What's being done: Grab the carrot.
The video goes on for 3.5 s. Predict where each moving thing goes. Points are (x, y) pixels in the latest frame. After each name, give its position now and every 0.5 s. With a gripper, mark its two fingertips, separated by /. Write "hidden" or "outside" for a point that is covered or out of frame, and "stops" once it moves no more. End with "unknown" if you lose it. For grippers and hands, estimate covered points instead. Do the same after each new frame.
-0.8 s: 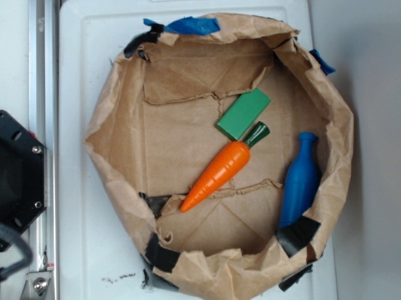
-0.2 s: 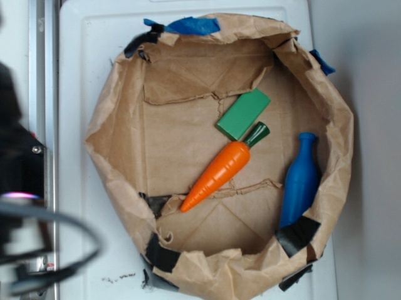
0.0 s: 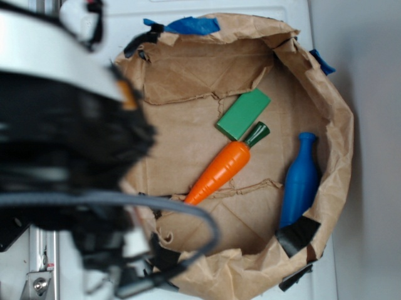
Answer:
orange toy carrot: (224, 167) (224, 167) (224, 167) (229, 169) (235, 171) (237, 168) (242, 149) (249, 109)
robot's right gripper: (103, 154)/(124, 245) (187, 149)/(226, 212) (188, 145)/(224, 195) (204, 172)/(240, 217) (216, 191)/(239, 222) (208, 192)/(226, 221) (220, 158)/(228, 199) (224, 114)/(220, 162)

